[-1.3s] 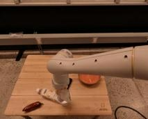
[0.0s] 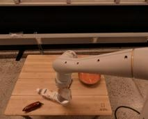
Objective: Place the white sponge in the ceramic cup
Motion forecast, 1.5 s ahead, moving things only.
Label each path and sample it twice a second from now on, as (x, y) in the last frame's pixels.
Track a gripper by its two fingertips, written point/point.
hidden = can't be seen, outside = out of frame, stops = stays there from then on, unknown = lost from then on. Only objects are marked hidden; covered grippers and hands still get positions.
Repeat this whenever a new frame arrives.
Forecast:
robot's right gripper: (56, 93)/(66, 88) (52, 93)/(69, 86) stops

